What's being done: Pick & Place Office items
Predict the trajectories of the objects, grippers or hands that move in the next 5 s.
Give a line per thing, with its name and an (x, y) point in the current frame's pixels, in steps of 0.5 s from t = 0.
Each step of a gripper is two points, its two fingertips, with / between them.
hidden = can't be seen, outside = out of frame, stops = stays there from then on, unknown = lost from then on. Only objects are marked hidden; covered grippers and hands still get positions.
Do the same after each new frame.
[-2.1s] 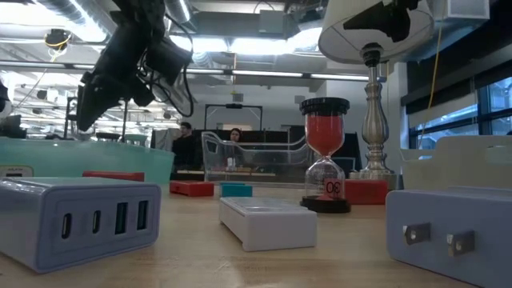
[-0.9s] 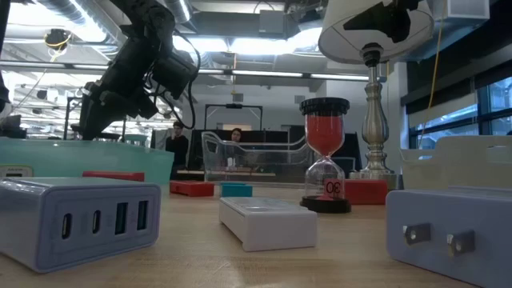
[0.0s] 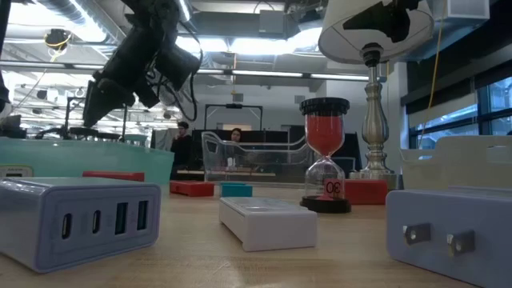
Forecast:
robot's left gripper: (85, 119)/(85, 126) (111, 102)/(114, 106) (121, 54)/(120, 39) outside outside outside outside outside outside (92, 53)/(76, 42) (126, 74)/(122, 75)

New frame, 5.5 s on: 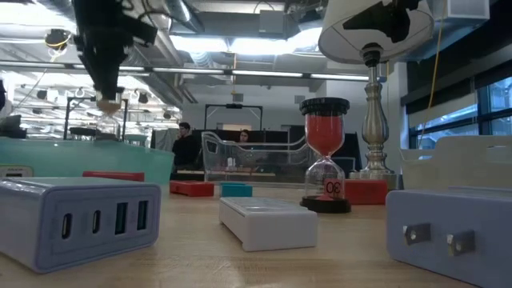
hourglass with orange sand: (108, 114) (114, 129) (119, 143) (122, 151) stops
robot's left gripper: (108, 99)/(112, 102) (118, 127)/(126, 130) (119, 137)/(128, 141) (119, 138)/(129, 141) (118, 139)/(130, 142) (117, 137)/(131, 139) (130, 108)/(146, 102) (186, 63)/(195, 48) (199, 68)/(205, 53) (197, 66)/(204, 55) (196, 60)/(202, 48)
robot's right gripper: outside/(343, 25) outside/(343, 25) outside/(343, 25) outside/(343, 25) outside/(343, 25) outside/(343, 25) outside/(343, 25) outside/(343, 25) outside/(343, 25) outside/(341, 21) outside/(324, 36)

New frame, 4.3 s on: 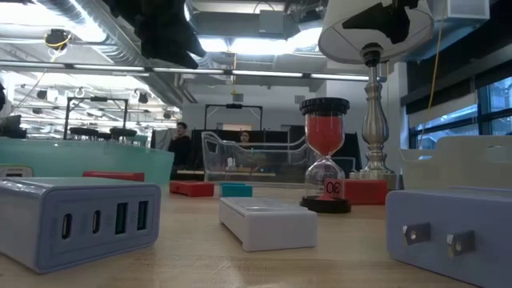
red charger block: (362, 192) (362, 192) (362, 192) (362, 192) (361, 192) (360, 192) (360, 187) (378, 174) (417, 157) (454, 142) hidden
robot's left gripper: (198, 68)/(205, 57) (196, 62)/(202, 50) (195, 59)/(201, 46) (195, 59)/(201, 46) (195, 60)/(200, 46) (193, 61)/(199, 49) (193, 61)/(199, 49) (193, 61)/(199, 49) (192, 62)/(200, 51) (188, 66)/(195, 58) (187, 68)/(194, 60)
robot's right gripper: outside/(342, 24) outside/(329, 28) (348, 51)/(331, 76) (351, 149)/(329, 145) (363, 187)/(337, 179) (367, 197)/(341, 189) (359, 195)/(345, 191) (353, 140)/(350, 143) (396, 118)/(407, 124) (451, 144)/(467, 143) (444, 167)/(463, 167)

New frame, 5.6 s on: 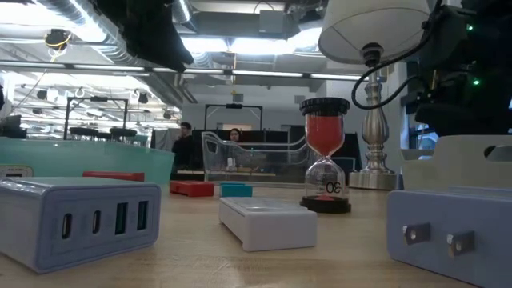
lavender charger block: (488, 203) (488, 203) (488, 203) (488, 203) (489, 203) (493, 204) (497, 204) (501, 204) (503, 201) (462, 118) (437, 65)
robot's left gripper: (185, 71)/(192, 64) (185, 71)/(192, 64) (184, 73)/(192, 63) (180, 77)/(187, 68) stops
robot's right gripper: (446, 174)/(467, 172) (452, 147)/(470, 144) (388, 41)/(383, 81) outside/(455, 141) outside/(449, 136) outside/(443, 148) outside/(471, 207) outside/(484, 221) outside/(488, 215) (464, 128)/(430, 123) (420, 74)/(413, 68)

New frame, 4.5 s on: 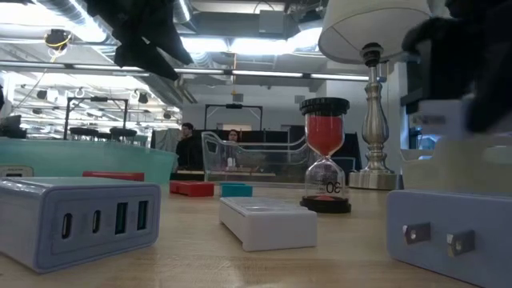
lavender charger block: (462, 118) (437, 65) (459, 99) (478, 129) (482, 143) (488, 158) (488, 159) (488, 160) hidden hidden hidden
robot's right gripper: (464, 128)/(430, 123) (420, 74)/(413, 68) (438, 107)/(443, 102) (456, 138)/(472, 131) (438, 147)/(459, 144) (441, 165)/(462, 162) (439, 165)/(461, 162) (444, 157)/(469, 151) (398, 74)/(420, 93) outside outside

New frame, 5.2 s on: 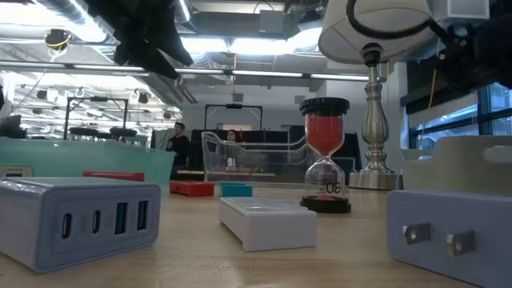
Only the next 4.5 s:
red charger block: hidden hidden hidden hidden hidden (510, 124) (480, 100) (476, 114) (488, 146) (490, 154)
robot's right gripper: outside outside outside outside outside outside (455, 100)/(468, 105) (452, 121)/(462, 117) (472, 153)/(476, 147) (471, 159)/(473, 152)

